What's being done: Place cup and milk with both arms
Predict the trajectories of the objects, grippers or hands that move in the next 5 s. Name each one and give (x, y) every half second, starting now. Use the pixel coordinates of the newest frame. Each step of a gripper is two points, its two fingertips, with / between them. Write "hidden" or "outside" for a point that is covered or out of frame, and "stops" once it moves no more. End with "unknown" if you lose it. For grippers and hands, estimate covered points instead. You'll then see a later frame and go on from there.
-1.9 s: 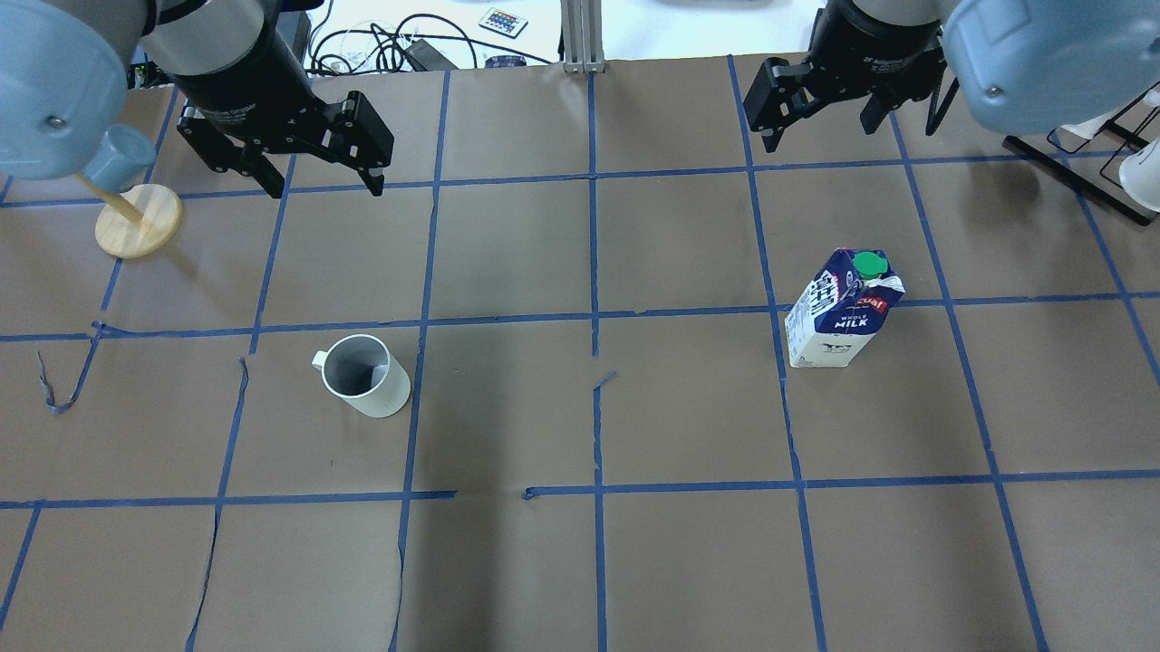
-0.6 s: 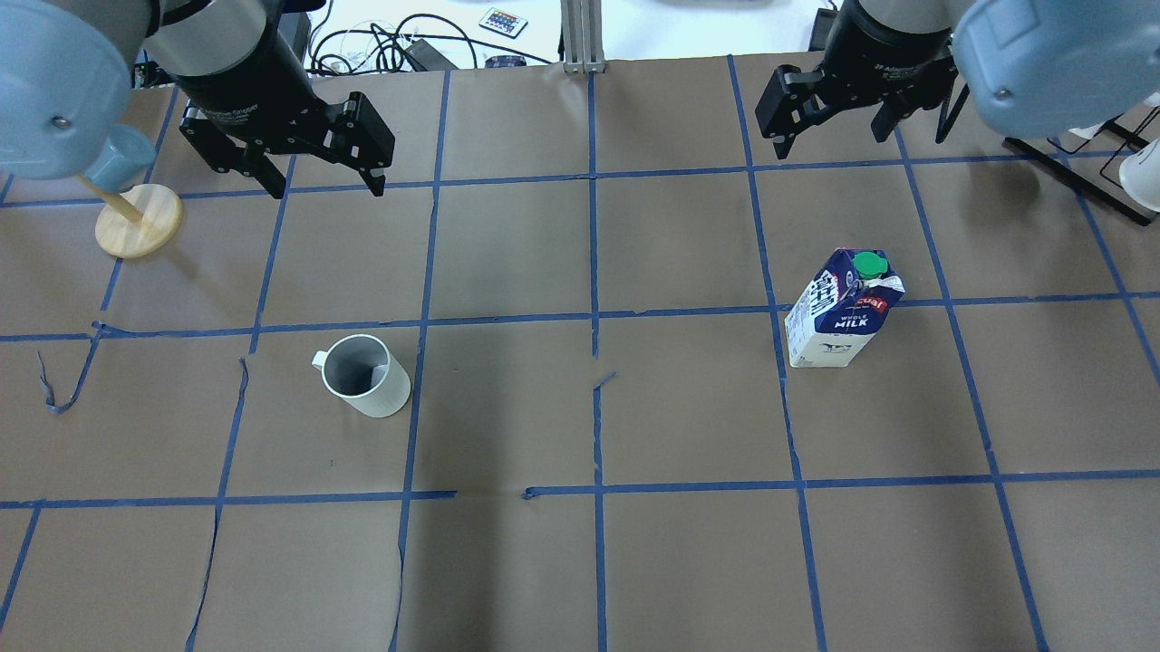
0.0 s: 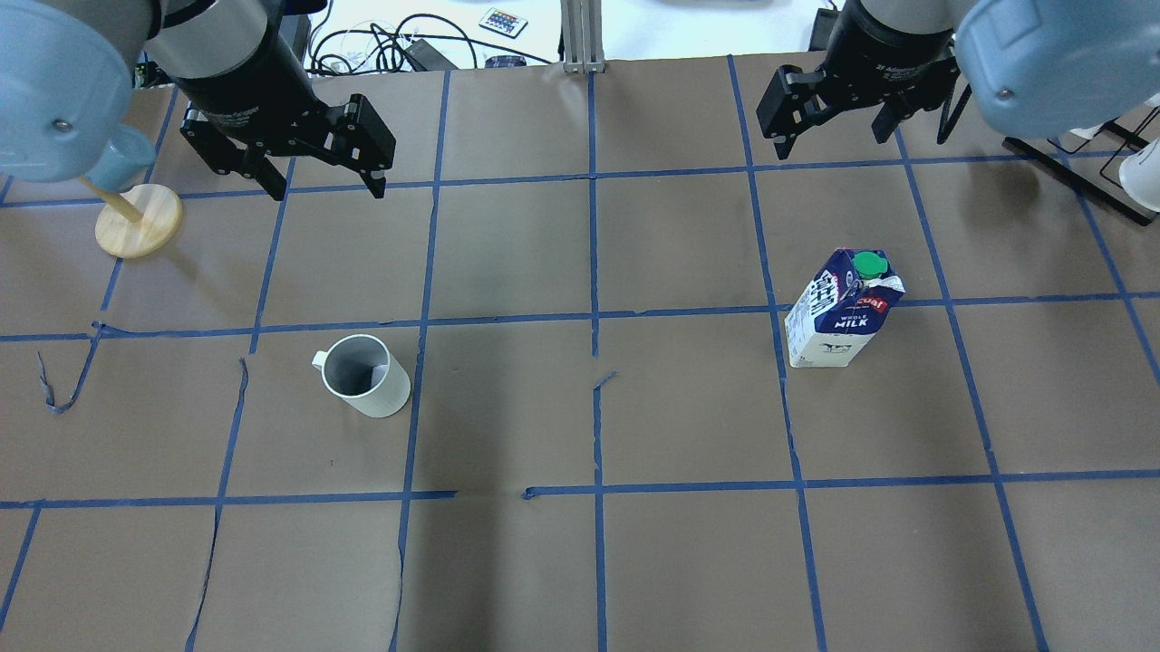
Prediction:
white mug: (364, 375) (364, 375) (364, 375) (364, 375) (364, 375) (364, 375) (363, 376) (375, 374) (458, 373) (568, 376) (599, 376)
robot's left gripper: (287, 193)/(378, 190) (287, 195)/(378, 191) (289, 206)/(380, 202) (296, 228)/(385, 225) (335, 288)/(413, 286) (360, 357)/(427, 358) (381, 372)/(404, 373) (390, 367)/(393, 367) (485, 361)/(488, 360) (608, 362)/(610, 361) (590, 354)/(629, 349)

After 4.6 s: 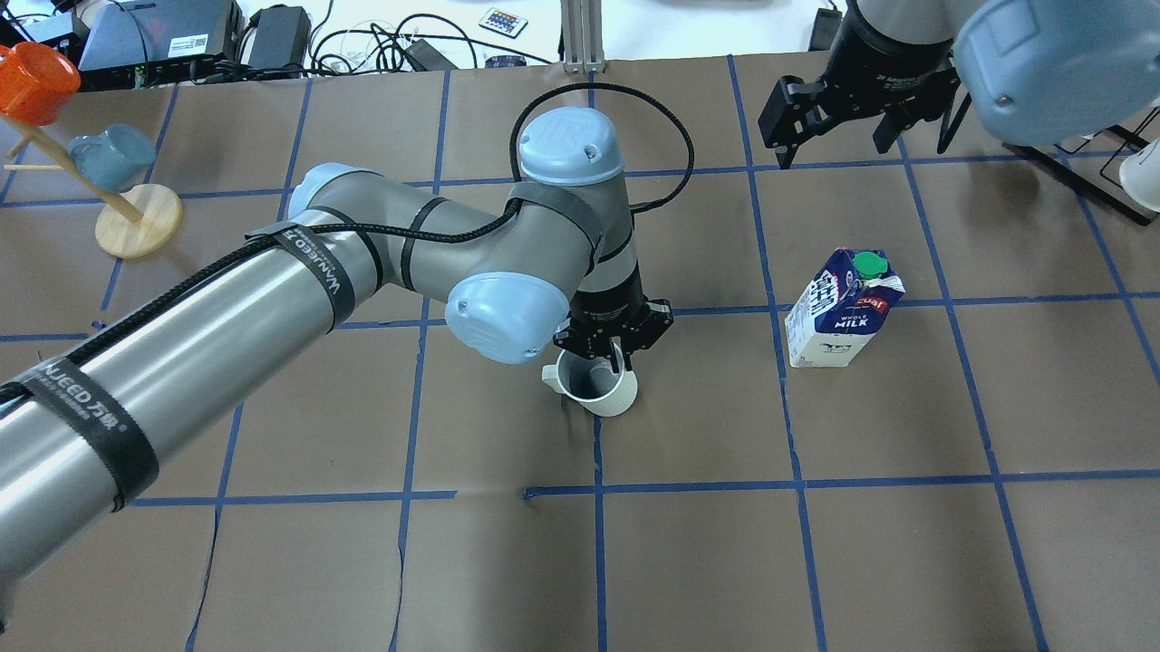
blue and white milk carton: (841, 310) (841, 310) (841, 310) (841, 310) (837, 307) (823, 297) (764, 298) (703, 328) (691, 340) stops
robot's left gripper: (617, 363)/(620, 363) (571, 341)/(627, 335) (455, 268)/(539, 273) (303, 242)/(396, 249) (257, 239)/(351, 238) (257, 217)/(351, 216) stops
robot's right gripper: (785, 159)/(875, 146) (787, 159)/(876, 145) (813, 194)/(898, 185) (818, 244)/(896, 239) (827, 282)/(888, 280) (833, 282)/(862, 283) (754, 263)/(778, 264) (690, 303)/(714, 303) (683, 315)/(708, 314) (668, 297)/(718, 296) (676, 180)/(759, 176)

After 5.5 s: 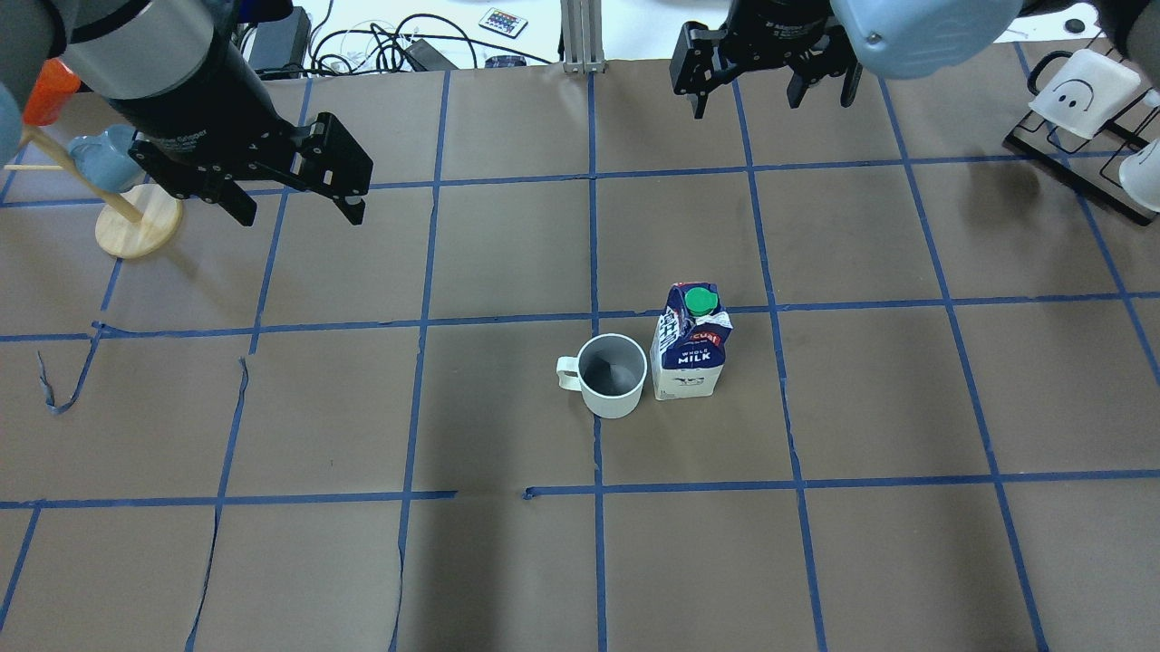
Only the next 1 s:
robot's right gripper: (702, 108)/(790, 100) (723, 133)/(813, 123) (725, 141)/(816, 131)

